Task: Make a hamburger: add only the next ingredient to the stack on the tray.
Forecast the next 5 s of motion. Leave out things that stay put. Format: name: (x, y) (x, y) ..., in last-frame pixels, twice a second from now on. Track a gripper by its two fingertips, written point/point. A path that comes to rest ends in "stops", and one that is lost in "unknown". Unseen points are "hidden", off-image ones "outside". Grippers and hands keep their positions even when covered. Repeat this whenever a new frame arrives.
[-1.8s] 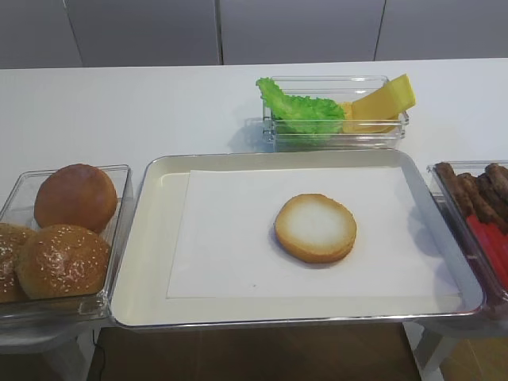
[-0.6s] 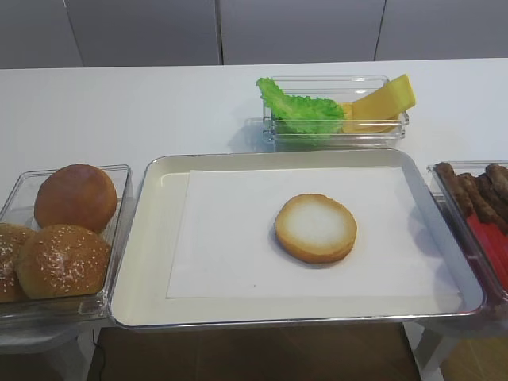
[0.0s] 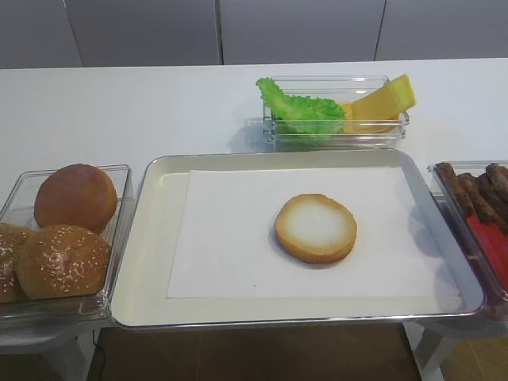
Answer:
green lettuce leaf: (298, 105) (298, 105) (298, 105) (298, 105) (298, 105) (298, 105) (299, 105) (297, 104) (283, 91) (297, 61) (340, 101)
robot's right gripper: outside outside outside outside (254, 49)/(286, 52) (241, 88)/(273, 87) (255, 96)/(268, 95) (259, 89)/(265, 89) (263, 77)/(263, 77) (288, 26)/(288, 25) (336, 51)/(336, 51)

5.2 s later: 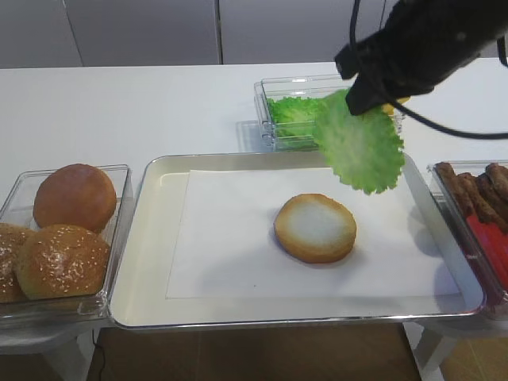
green lettuce leaf: (360, 141) (358, 173) (344, 187) (334, 198) (328, 216) (315, 221) stops
robot's right gripper: (350, 104)/(350, 104) (356, 140)/(357, 140) (334, 163)/(334, 163) (318, 174)/(318, 174) (309, 174)/(321, 175) (310, 177)/(350, 174) (429, 141)/(474, 136) outside outside outside outside

